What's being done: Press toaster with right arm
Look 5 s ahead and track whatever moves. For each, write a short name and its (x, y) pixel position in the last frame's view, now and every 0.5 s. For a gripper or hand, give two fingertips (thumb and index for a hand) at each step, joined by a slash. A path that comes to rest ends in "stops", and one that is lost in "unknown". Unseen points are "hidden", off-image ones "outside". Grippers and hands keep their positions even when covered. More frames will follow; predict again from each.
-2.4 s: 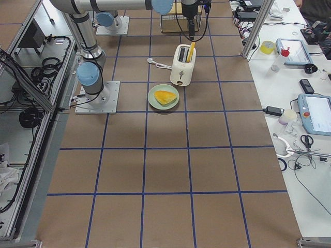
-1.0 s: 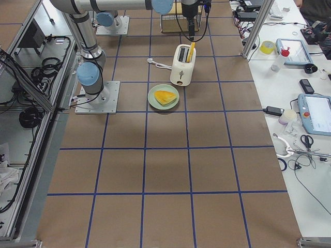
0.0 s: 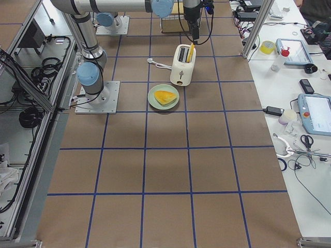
black robot gripper: (195, 43)/(197, 43) (192, 53)/(194, 53) (189, 64)/(191, 64) (188, 72)/(189, 72) (190, 76)/(191, 76) (191, 78)/(192, 78) (188, 80)/(190, 80) (185, 81)/(187, 81) (183, 81)/(185, 81) stops
bystander's hand: outside outside outside outside outside outside outside outside (323, 10)/(320, 14) (318, 19)/(315, 23) (314, 26)/(311, 30)

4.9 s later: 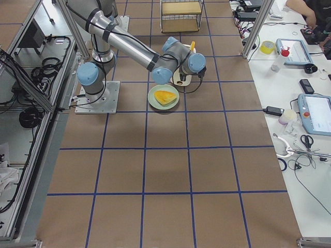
black robot gripper: (182, 81)/(183, 81) (183, 81)/(184, 81) (184, 81)/(185, 81) (184, 82)/(185, 82) (183, 84)/(185, 84) (183, 85)/(184, 85) (183, 85)/(185, 85) (184, 81)/(186, 81) (185, 71)/(187, 71) (186, 60)/(187, 60) (187, 48)/(188, 48)

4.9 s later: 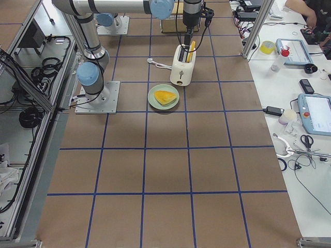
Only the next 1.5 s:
black robot gripper: (186, 49)/(188, 49) (189, 43)/(190, 43) (191, 39)/(192, 39) (189, 42)/(191, 42)

